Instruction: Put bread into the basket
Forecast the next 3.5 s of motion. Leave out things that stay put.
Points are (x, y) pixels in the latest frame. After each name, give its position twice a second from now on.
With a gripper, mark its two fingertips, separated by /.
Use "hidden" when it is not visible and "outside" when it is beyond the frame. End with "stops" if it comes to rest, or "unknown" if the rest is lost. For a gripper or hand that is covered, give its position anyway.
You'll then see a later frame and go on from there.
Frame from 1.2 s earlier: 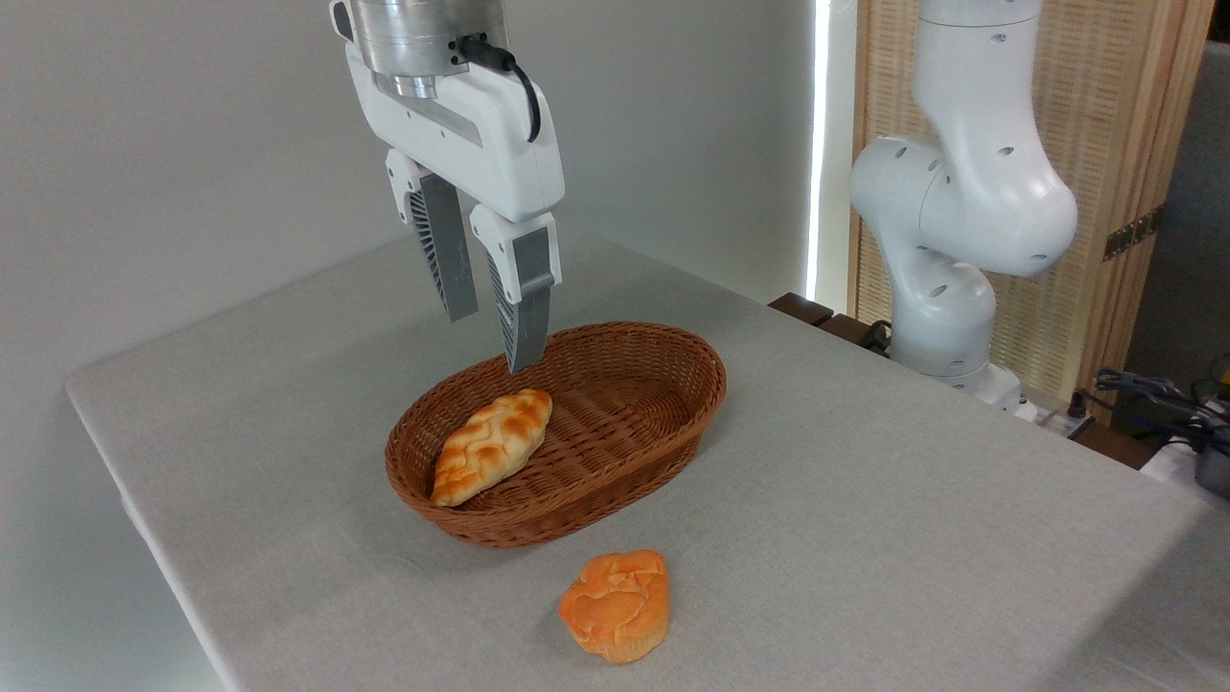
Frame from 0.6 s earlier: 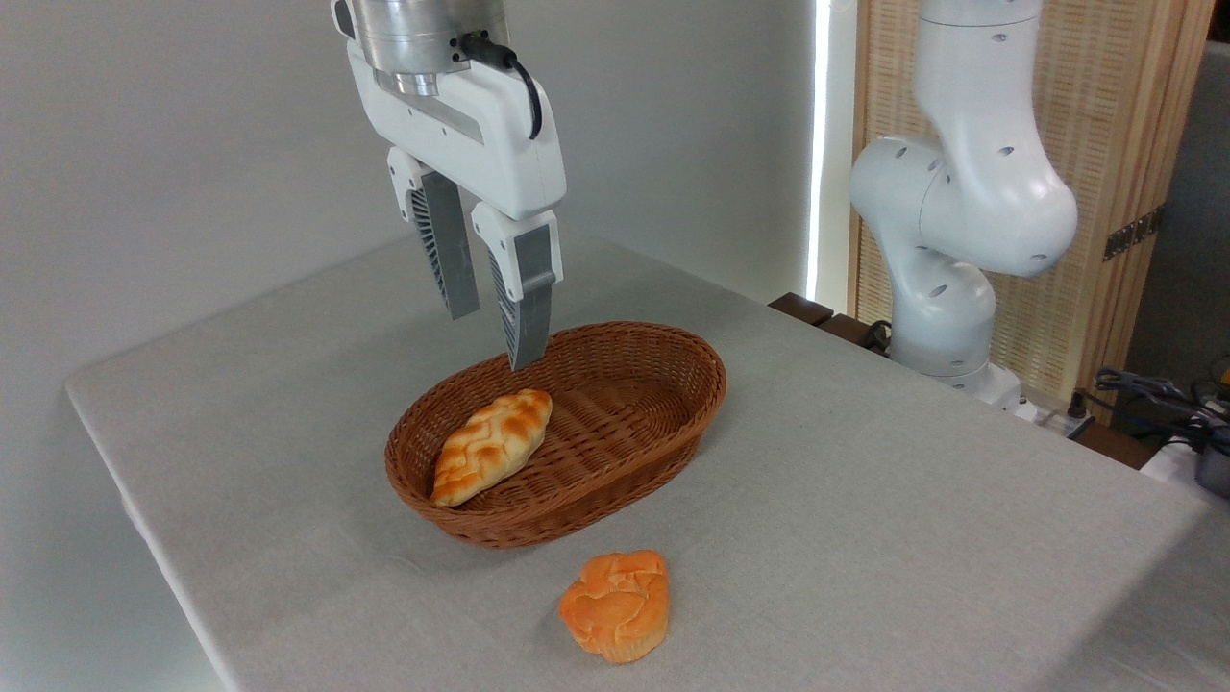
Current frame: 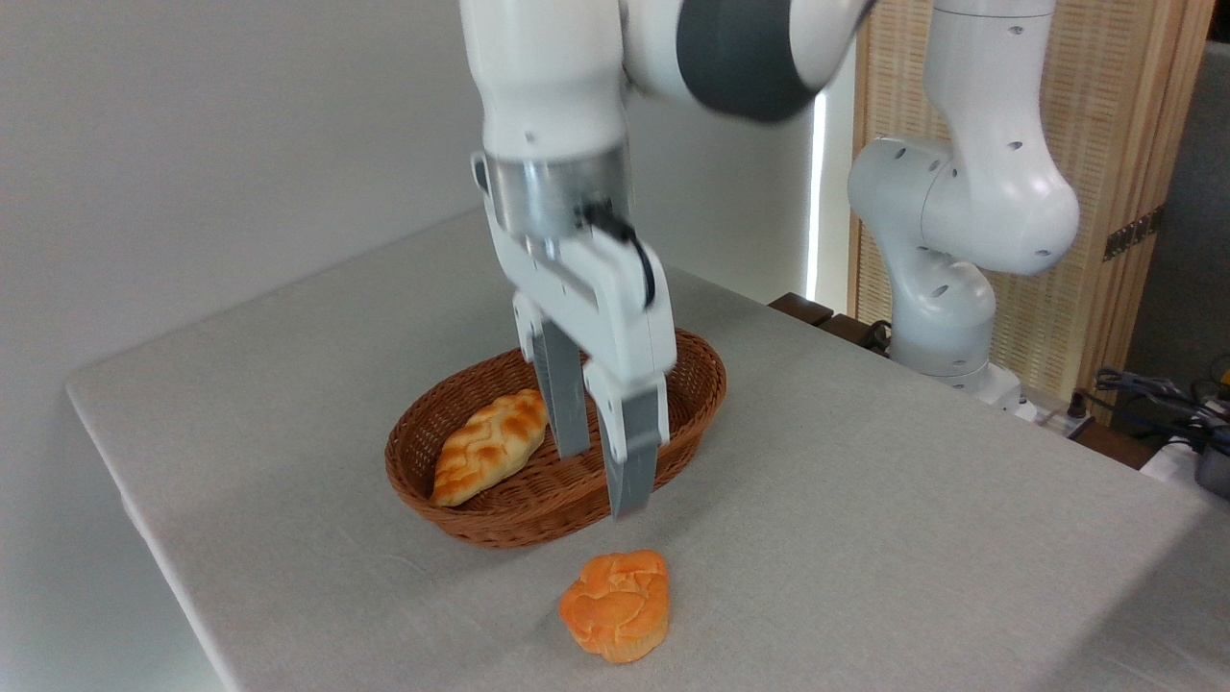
round orange bread roll: (617, 605) (617, 605) (609, 590) (609, 594) (614, 490) (617, 389) (600, 429) (600, 429)
white gripper with gray fingers: (573, 454)/(630, 513) (611, 552)/(657, 615) (613, 571)/(655, 638) (619, 582)/(646, 619) (623, 478)/(648, 509) (625, 373)/(647, 399) (585, 363)/(613, 399) (483, 325)/(535, 373)

